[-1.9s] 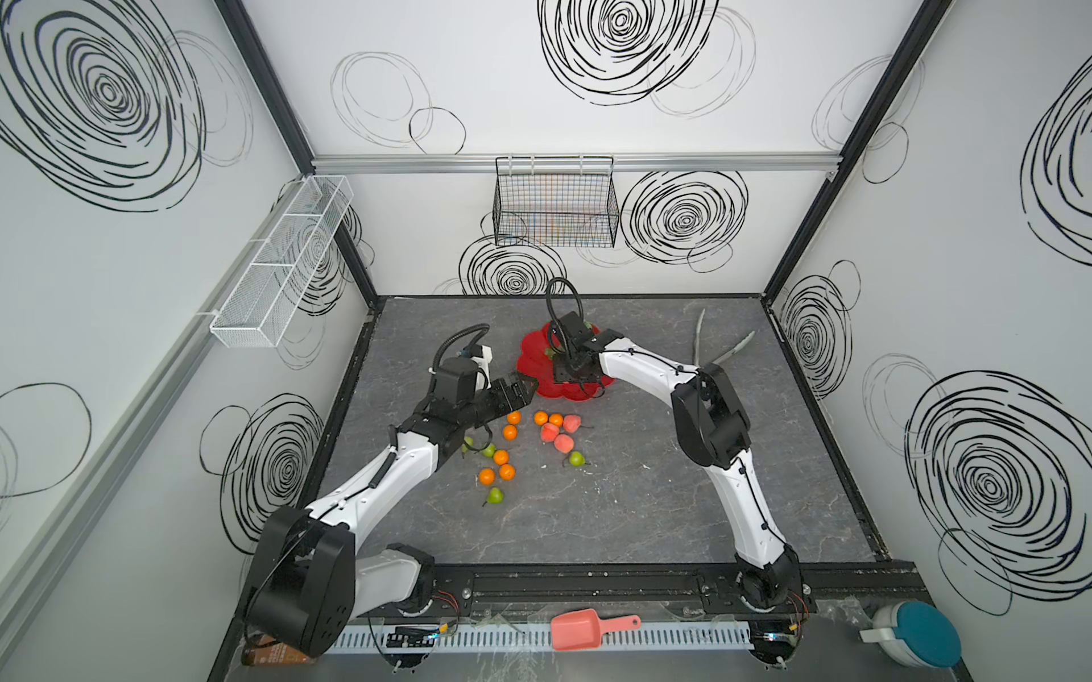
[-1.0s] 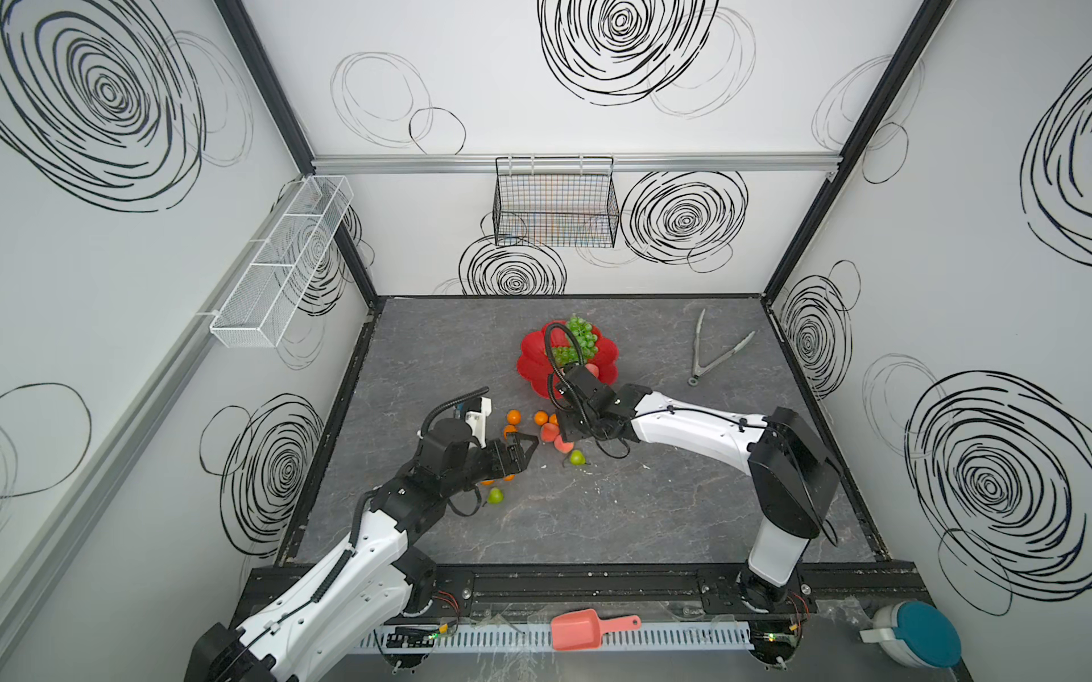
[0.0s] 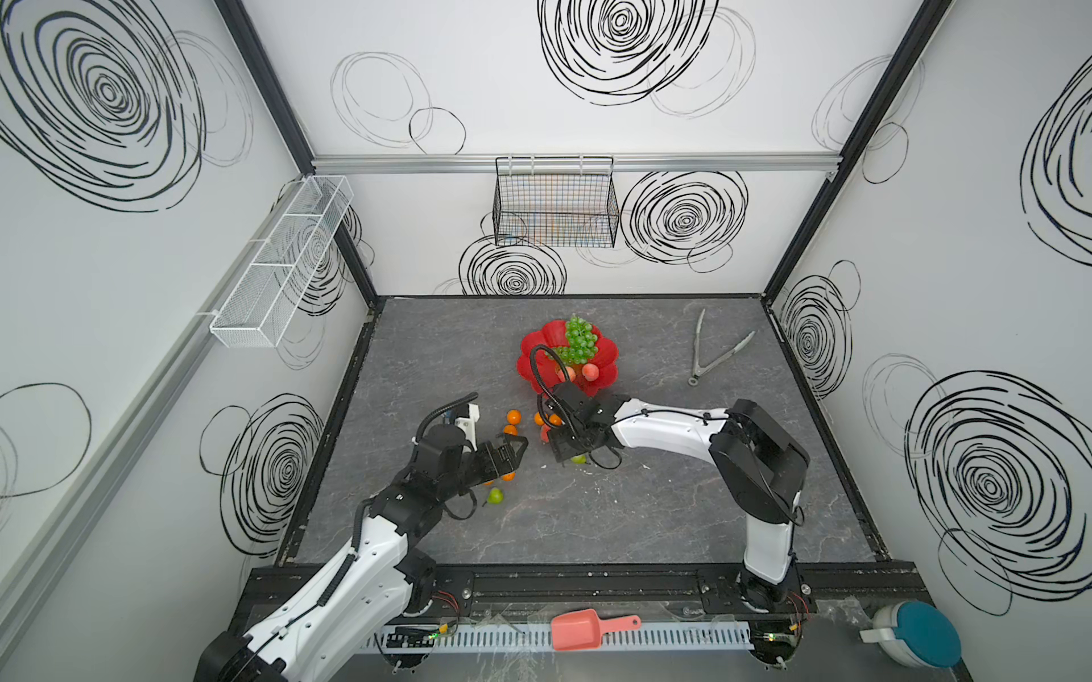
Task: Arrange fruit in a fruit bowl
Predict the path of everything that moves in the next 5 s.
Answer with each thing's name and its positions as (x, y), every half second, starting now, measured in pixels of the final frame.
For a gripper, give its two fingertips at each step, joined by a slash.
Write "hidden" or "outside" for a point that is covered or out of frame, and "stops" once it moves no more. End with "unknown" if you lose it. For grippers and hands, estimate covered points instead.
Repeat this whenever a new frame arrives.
left gripper: (524, 436)/(527, 445) (524, 436)/(527, 445) (524, 436)/(527, 445) (524, 438)/(527, 447) (528, 435)/(531, 443) (546, 418)/(549, 426) (558, 401)/(561, 409) (553, 385)/(558, 394) (553, 384)/(558, 392) (546, 384)/(551, 392) (535, 412)/(538, 420)
right gripper: (556, 457)/(551, 436) (556, 455)/(551, 436) (556, 454)/(553, 438) (556, 454)/(553, 438) (563, 445)/(560, 429) (580, 418)/(577, 402) (590, 394)/(589, 379) (575, 389)/(573, 373) (573, 389)/(572, 372) (575, 390)/(573, 370) (579, 411)/(576, 390)

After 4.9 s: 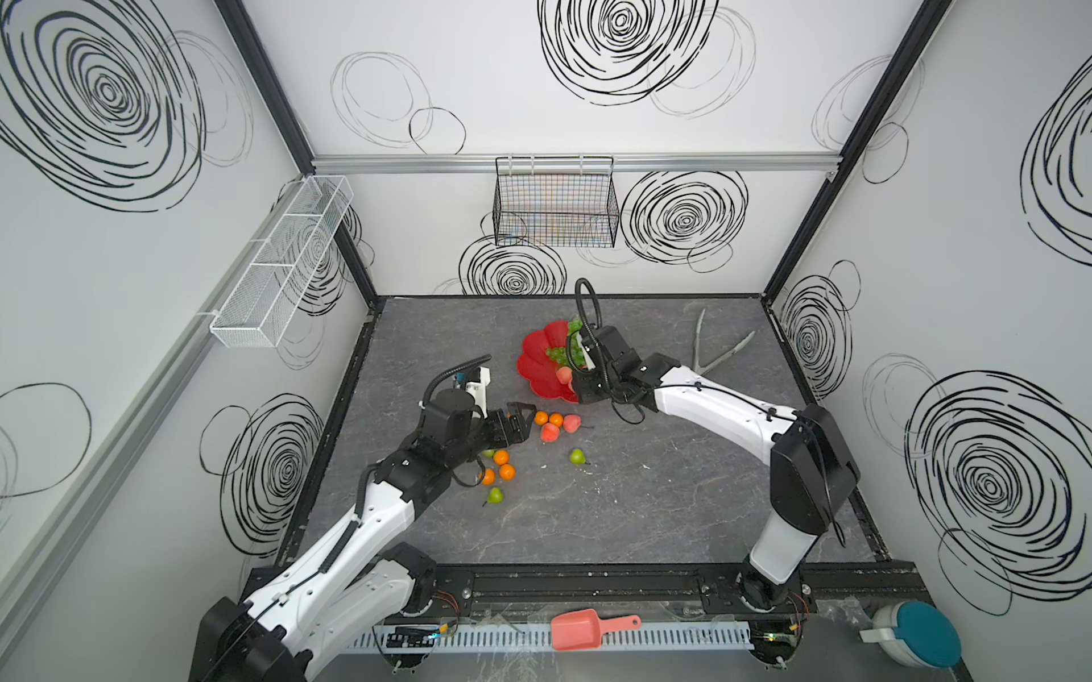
pink peach: (572, 423) (572, 423) (572, 423) hidden hidden hidden hidden hidden hidden (585, 405) (595, 382)
left gripper: (534, 404)/(537, 413) (539, 443)/(541, 452) (544, 452)/(546, 460) (537, 445)/(540, 453) (531, 438)/(534, 445) (531, 438)/(534, 445) (531, 438)/(534, 445) (531, 438)/(534, 445) (540, 439)/(543, 447) (557, 426)/(559, 435) (561, 398)/(565, 407)
right gripper: (577, 401)/(575, 380) (589, 452)/(578, 431) (582, 459)/(572, 436) (576, 451)/(566, 431) (570, 443)/(561, 425) (568, 440)/(559, 423) (566, 437)/(558, 423) (565, 436)/(558, 423) (573, 435)/(566, 421) (588, 417)/(581, 403) (597, 393)/(593, 378)

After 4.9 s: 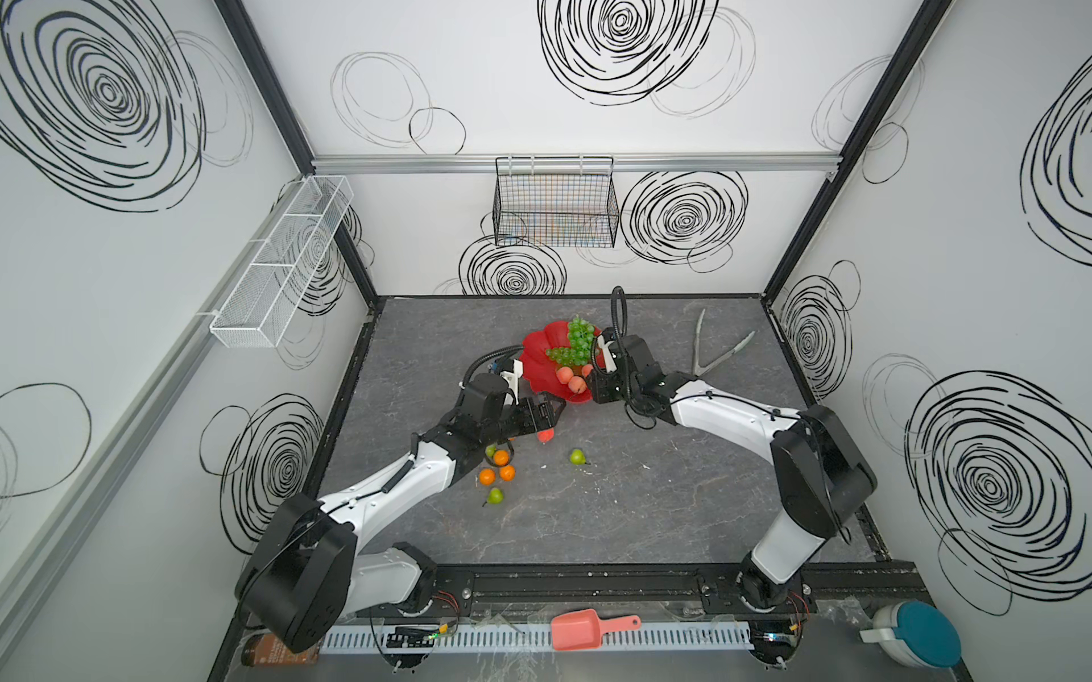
left gripper: (561, 399)/(565, 407) (561, 394)/(564, 403) (560, 390)/(564, 398) (560, 385)/(563, 394) (544, 411)/(547, 419) (530, 427)/(533, 435) (520, 429)/(523, 437) stops
right gripper: (597, 394)/(594, 379) (595, 392)/(591, 375) (593, 389)/(588, 372) (590, 387)/(585, 368) (581, 419)/(574, 400) (569, 440)/(561, 421) (552, 445)/(547, 425) (540, 447)/(538, 427) stops

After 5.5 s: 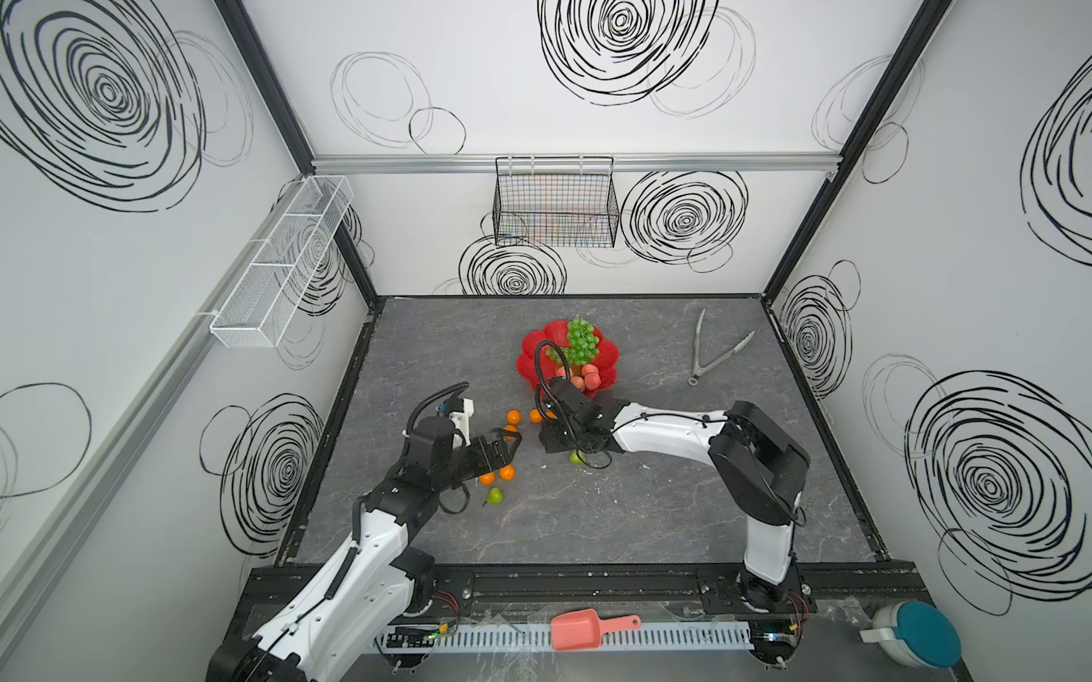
left gripper: (519, 431)/(522, 440) (533, 424)/(536, 432) (543, 414)/(547, 422) (547, 403)/(550, 411) (542, 404)/(545, 413) (540, 407)/(543, 416) (543, 416)/(546, 424) (544, 436)/(547, 444) (543, 458)/(545, 467) stops
right gripper: (544, 447)/(543, 431) (564, 426)/(563, 411) (575, 409)/(575, 394) (574, 399)/(574, 384) (571, 400)/(572, 383) (571, 404)/(573, 383) (583, 415)/(580, 394) (584, 438)/(576, 418) (576, 466)/(564, 447) stops

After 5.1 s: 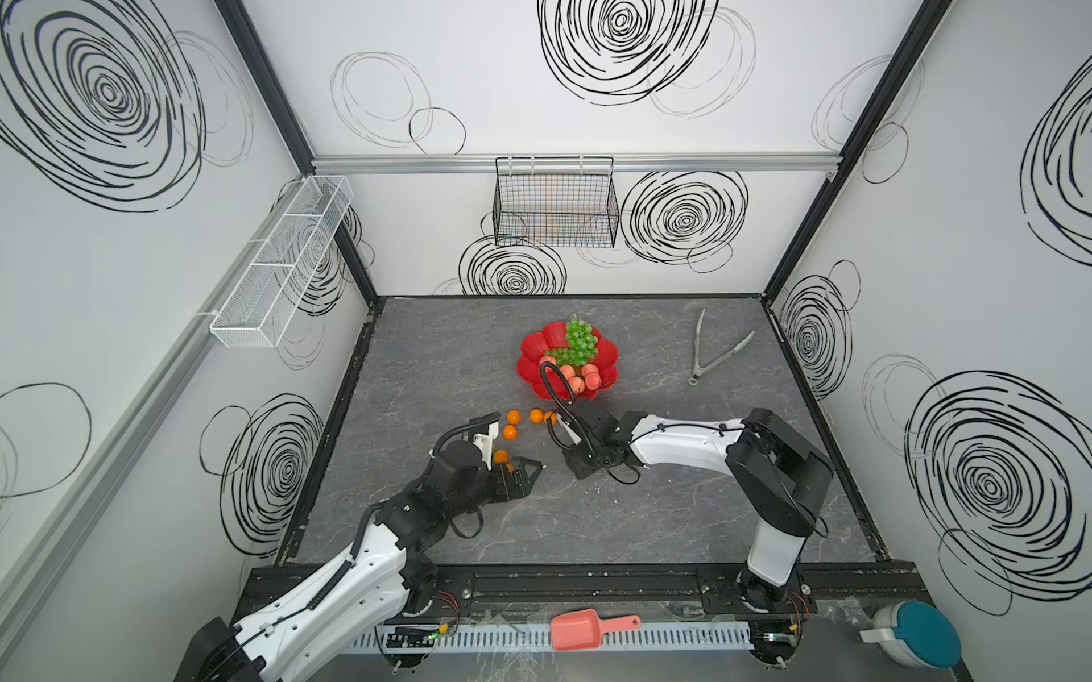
left gripper: (541, 460)/(543, 469) (540, 459)/(542, 467) (534, 450)/(537, 457) (531, 440)/(534, 448) (531, 438)/(534, 447) (534, 431)/(537, 439) (538, 422)/(542, 430) (539, 410)/(543, 419) (534, 396)/(539, 405) (530, 389)/(535, 398) (529, 389)/(534, 397)
right gripper: (578, 472)/(567, 455) (579, 471)/(569, 455) (583, 464)/(571, 447) (581, 469)/(569, 452) (579, 469)/(570, 456) (587, 451)/(579, 439) (598, 428)/(590, 416) (598, 410)/(592, 398) (584, 398)/(577, 386) (577, 395)/(570, 383) (577, 396)/(567, 382)

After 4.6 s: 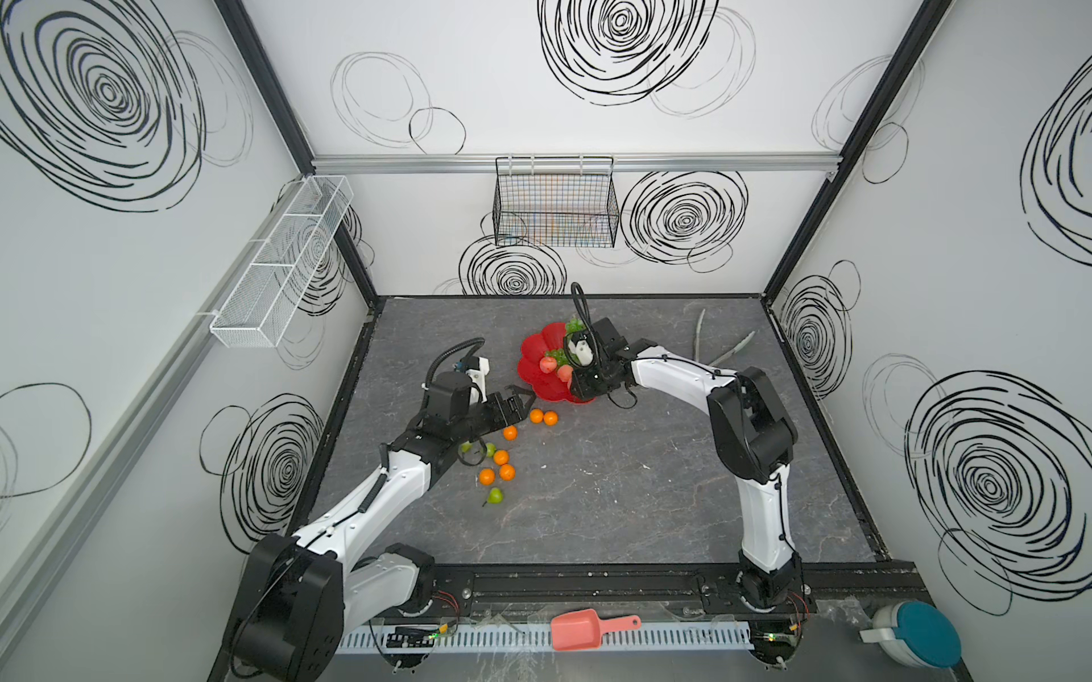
left gripper: (529, 389)/(534, 397) (529, 389)/(534, 397) (524, 394)/(529, 402) (497, 414)/(503, 425) (469, 433)/(478, 447) (460, 438)/(468, 455) (440, 431)/(450, 448) (444, 428)/(453, 445) (447, 426)/(456, 443) (450, 427)/(459, 444) (456, 430)/(464, 447)
right gripper: (577, 396)/(570, 384) (577, 396)/(567, 382) (577, 389)/(565, 373) (550, 447)/(538, 430) (524, 506)/(510, 487) (513, 518)/(499, 499) (497, 518)/(483, 500) (497, 516)/(484, 499) (497, 514)/(486, 499) (499, 514)/(489, 501) (508, 517)/(498, 503)

